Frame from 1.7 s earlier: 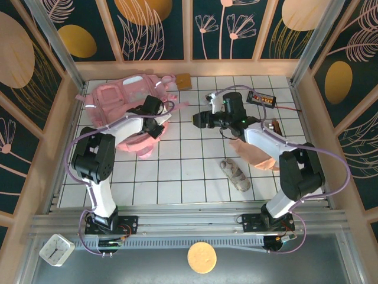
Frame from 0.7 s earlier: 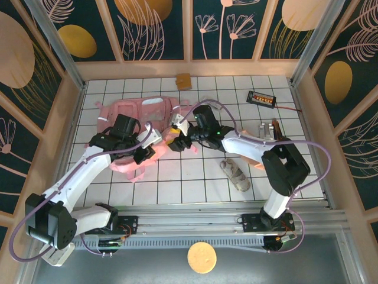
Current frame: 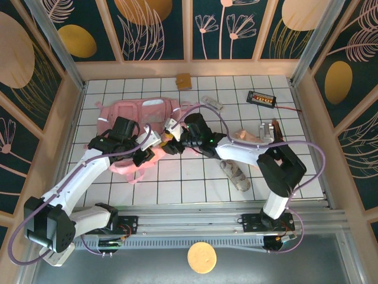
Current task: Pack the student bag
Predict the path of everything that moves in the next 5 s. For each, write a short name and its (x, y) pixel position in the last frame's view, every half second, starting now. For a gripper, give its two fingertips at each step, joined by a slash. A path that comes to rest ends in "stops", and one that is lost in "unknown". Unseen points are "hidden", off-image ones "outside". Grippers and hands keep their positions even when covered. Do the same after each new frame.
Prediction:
pink backpack: (138, 134) (138, 134) (139, 134) (140, 135) (141, 138) (144, 141) (144, 141) (144, 141) (143, 141) (143, 139) (144, 136)
robot's left gripper: (153, 153)/(153, 153) (153, 153)/(153, 154) (153, 153)/(153, 153) (153, 154)/(153, 154) (150, 145)/(158, 157) (144, 138)/(160, 143) (140, 144)/(159, 137) (145, 164)/(149, 144) (145, 162)/(147, 146) (145, 158)/(145, 157) (140, 127)/(140, 126)
robot's right gripper: (161, 146)/(165, 136) (160, 146)/(162, 142) (169, 140)/(169, 140) (185, 129)/(185, 128) (192, 129)/(198, 124) (178, 125)/(185, 119) (179, 131)/(185, 122) (179, 133)/(185, 124) (179, 137)/(184, 127) (177, 139)/(181, 129) (172, 145)/(175, 136)

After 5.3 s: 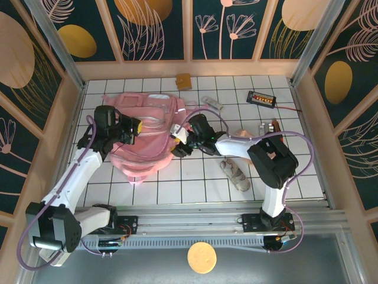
pink backpack: (145, 134) (146, 133) (147, 134) (148, 136) (148, 135) (149, 134) (149, 133) (149, 133) (149, 133) (152, 132) (155, 132)
peach fabric pouch: (255, 151) (255, 151) (255, 151) (255, 151) (255, 151) (255, 151) (254, 151) (252, 147) (243, 126) (198, 148) (178, 135)
robot's left gripper: (141, 124)/(141, 124) (143, 126)/(143, 126) (144, 139)/(144, 139) (143, 140)/(143, 140) (144, 138)/(144, 137) (145, 135)/(145, 134) (145, 134)/(145, 134) (145, 134)/(145, 134) (145, 133)/(145, 133) (150, 126)/(150, 125) (155, 126)/(155, 126)
robot's right gripper: (171, 150)/(175, 141) (172, 123)/(178, 119) (171, 125)/(177, 128) (168, 132)/(175, 138) (193, 124)/(204, 130) (228, 157)/(247, 162) (264, 156)/(277, 170) (266, 155)/(271, 161) (262, 134)/(263, 134) (221, 148)/(221, 148) (197, 135)/(198, 135)

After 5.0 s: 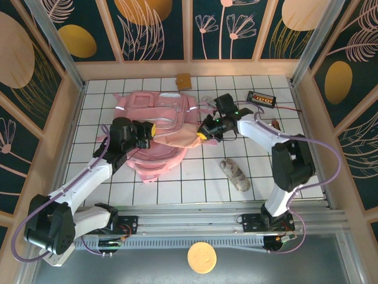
pink backpack: (155, 132) (151, 129) (148, 127) (150, 130) stops
peach fabric pouch: (178, 135) (157, 125) (150, 121) (153, 126) (155, 127) stops
small grey-beige sandal: (236, 175) (236, 175) (236, 175) (236, 175) (236, 175) (233, 173) (221, 165) (210, 156) (189, 149) (168, 143) (171, 142)
robot's left gripper: (155, 126)/(155, 126) (154, 120)/(154, 119) (152, 117)/(152, 116) (153, 124)/(153, 124) (156, 126)/(155, 126) (156, 127)/(156, 127) (156, 128)/(156, 128) (157, 125)/(157, 125) (156, 119)/(156, 118) (153, 117)/(153, 117) (152, 120)/(152, 119)
robot's right gripper: (198, 135)/(198, 135) (170, 125)/(170, 125) (160, 119)/(164, 130) (171, 131)/(180, 138) (220, 168)/(241, 170) (225, 174)/(245, 173) (224, 170)/(238, 170) (206, 145)/(216, 151) (170, 128)/(175, 138) (166, 127)/(168, 139) (172, 135)/(173, 146)

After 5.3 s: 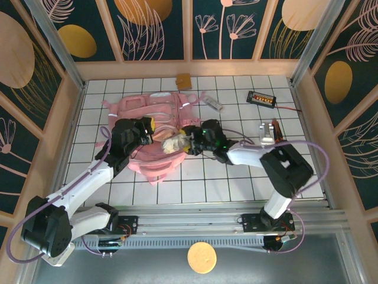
pink backpack: (152, 133) (153, 131) (153, 128) (152, 126) (154, 127) (158, 130) (160, 131) stops
small grey-beige sandal: (175, 143) (181, 142) (167, 139) (162, 133) (162, 134) (165, 139) (167, 141) hidden hidden hidden hidden
robot's left gripper: (152, 120)/(152, 120) (154, 116)/(154, 115) (158, 115)/(158, 115) (160, 119)/(160, 118) (154, 125)/(152, 119) (138, 145)/(137, 137) (132, 143)/(132, 135) (134, 143)/(131, 131) (132, 138)/(132, 125) (129, 147)/(135, 136) (128, 145)/(136, 139)
robot's right gripper: (181, 132)/(183, 144) (184, 129)/(189, 140) (167, 131)/(173, 141) (160, 114)/(165, 132) (164, 127)/(176, 143) (170, 133)/(182, 144) (176, 143)/(182, 148) (190, 164)/(200, 172) (187, 147)/(197, 153) (193, 135)/(205, 142) (191, 130)/(204, 137)

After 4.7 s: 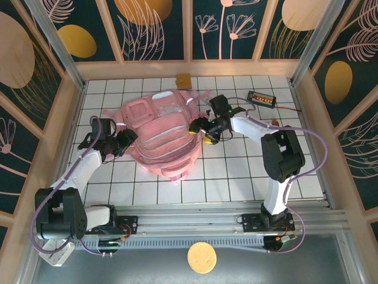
pink backpack: (161, 131) (162, 131) (164, 129) (168, 127) (172, 124) (173, 121) (173, 120) (174, 119) (175, 118) stops
robot's left gripper: (128, 146)/(135, 137) (131, 148)/(138, 143) (139, 143)/(141, 140) (142, 129)/(142, 129) (152, 122)/(152, 122) (158, 119)/(158, 118) (159, 119)/(159, 119) (163, 117)/(163, 116) (167, 115)/(167, 115) (167, 115)/(167, 115) (168, 120)/(168, 120)
robot's right gripper: (191, 133)/(203, 140) (191, 122)/(204, 129) (188, 115)/(205, 123) (171, 108)/(187, 111) (161, 126)/(175, 124) (166, 133)/(179, 131) (179, 120)/(199, 130) (172, 132)/(182, 139) (178, 133)/(184, 137) (178, 133)/(183, 136) (176, 131)/(184, 138)

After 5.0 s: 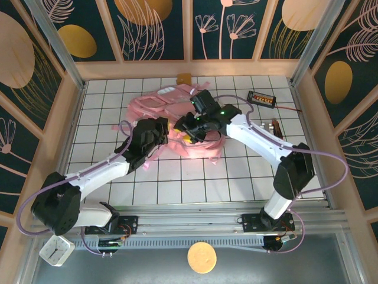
pink backpack: (177, 120) (178, 121) (178, 121) (178, 121) (176, 122) (174, 123) (169, 125) (164, 127) stops
robot's left gripper: (168, 120)/(168, 120) (169, 120)/(169, 120) (171, 119)/(171, 119) (171, 119)/(171, 119) (171, 120)/(171, 119) (164, 128)/(164, 128) (145, 131)/(145, 130) stops
robot's right gripper: (176, 131)/(184, 138) (178, 127)/(184, 132) (180, 133)/(185, 136) (183, 134)/(186, 136) (185, 135)/(185, 135) (187, 144)/(187, 144) (205, 144)/(205, 144) (165, 147)/(174, 147) (167, 150)/(175, 150) (171, 151)/(173, 151) (177, 153)/(177, 153)

